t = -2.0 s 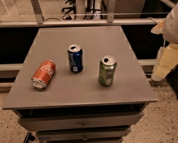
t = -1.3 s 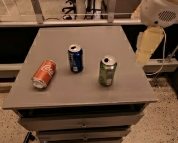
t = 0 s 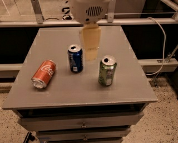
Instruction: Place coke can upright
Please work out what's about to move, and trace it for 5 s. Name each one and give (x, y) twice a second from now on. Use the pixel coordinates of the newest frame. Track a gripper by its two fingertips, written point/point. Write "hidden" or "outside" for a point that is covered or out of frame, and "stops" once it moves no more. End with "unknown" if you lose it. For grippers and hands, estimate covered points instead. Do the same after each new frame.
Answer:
robot gripper: (91, 63)/(81, 17) (85, 69)/(65, 25) (79, 70)/(50, 30) (73, 70)/(38, 36) (68, 71)/(33, 42) (66, 75)/(34, 46) (65, 78)/(33, 50) (64, 80)/(32, 53) (64, 80)/(32, 55) stops

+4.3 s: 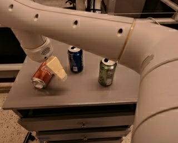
red Coca-Cola can: (44, 74) (44, 74) (44, 74) (44, 74) (44, 74) (44, 75) (44, 78) (45, 77) (47, 76) (50, 71) (53, 68)
robot gripper: (64, 80)/(32, 55) (65, 80)/(32, 55) (65, 79)/(32, 55) (64, 79)/(32, 57) (63, 80)/(32, 58) (62, 80)/(35, 61) (58, 77)/(44, 67) (58, 74)/(46, 66) (60, 73)/(48, 65) (64, 69)/(52, 60) (68, 66)/(56, 57)

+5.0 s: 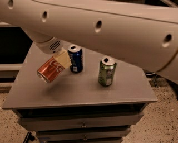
red Coca-Cola can: (53, 68) (57, 65) (60, 62) (70, 61) (78, 63) (84, 64) (85, 63) (81, 62) (76, 62) (74, 63) (74, 64)
robot gripper: (68, 66)/(56, 57) (73, 64)/(61, 55) (78, 62)/(66, 53) (87, 62)/(77, 53) (95, 65)/(86, 55) (99, 66)/(90, 57) (100, 66)/(92, 56) (97, 65)/(88, 55) (93, 64)/(84, 55) (90, 65)/(82, 56) (90, 66)/(82, 57)

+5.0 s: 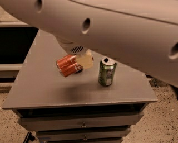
red Coca-Cola can: (74, 64) (74, 65) (74, 66) (74, 69) (75, 70) (75, 70) (75, 70) (75, 71) (76, 71) (77, 72) (83, 72)
robot gripper: (90, 66)/(82, 57) (90, 67)/(82, 58) (90, 68)/(81, 59) (90, 70)/(82, 61) (90, 71)/(82, 63) (90, 71)/(82, 63) (90, 72)/(82, 63) (91, 72)/(83, 64) (91, 73)/(83, 64) stops

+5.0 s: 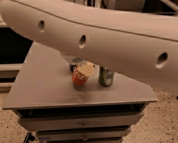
red Coca-Cola can: (83, 72) (83, 72) (83, 73) (82, 75) stops
robot gripper: (92, 74)/(83, 65) (91, 74)/(83, 65) (91, 75)/(83, 66) (91, 76)/(82, 68) (90, 78)/(81, 69) (89, 79)/(77, 67) (89, 83)/(67, 62) (89, 83)/(65, 60) (93, 82)/(68, 53) (99, 79)/(74, 42) (108, 73)/(81, 32)

